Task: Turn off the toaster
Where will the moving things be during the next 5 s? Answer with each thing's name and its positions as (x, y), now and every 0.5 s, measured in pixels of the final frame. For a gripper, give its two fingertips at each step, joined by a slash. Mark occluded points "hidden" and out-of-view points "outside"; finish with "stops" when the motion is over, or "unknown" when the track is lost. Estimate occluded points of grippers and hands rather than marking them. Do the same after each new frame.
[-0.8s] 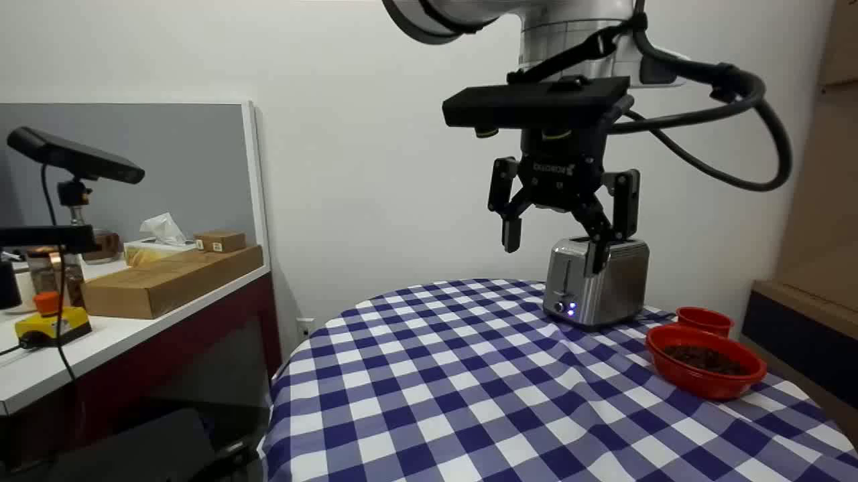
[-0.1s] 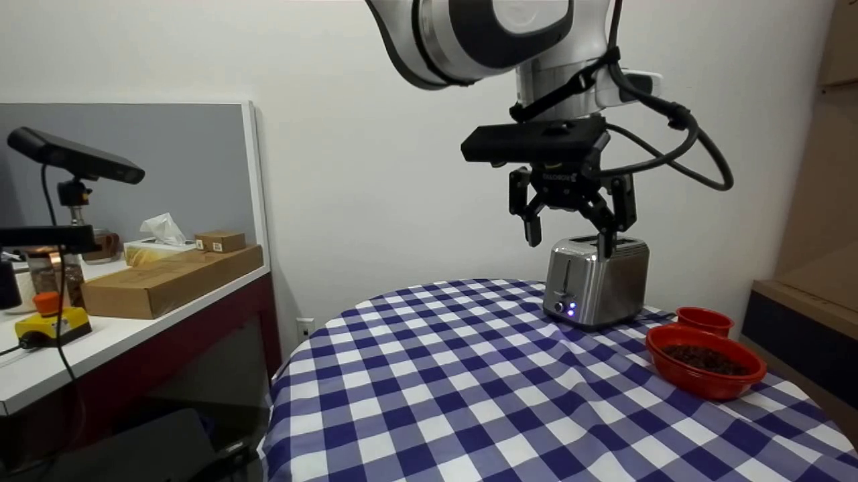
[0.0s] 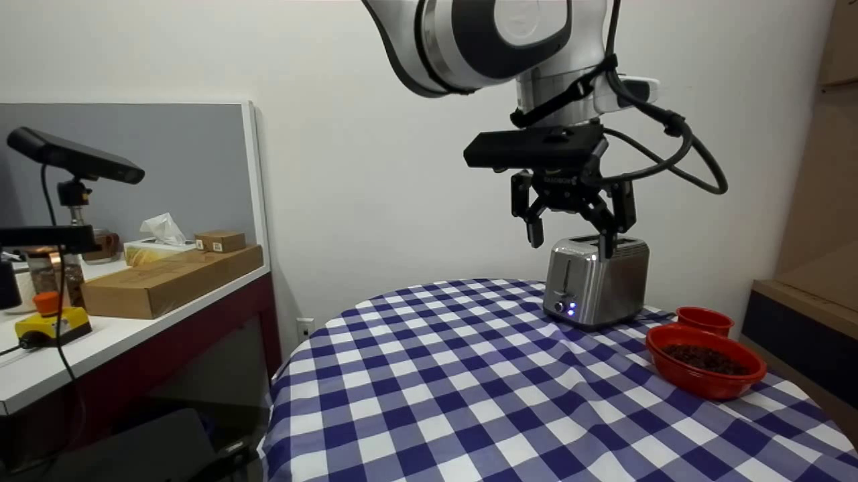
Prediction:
gripper: (603, 261)/(540, 248) (605, 274)/(553, 263) (618, 285)/(570, 276) (609, 308)/(564, 298) (606, 327)/(564, 316) (607, 330)/(567, 318) (610, 328)/(571, 316) (609, 328)/(571, 317) stops

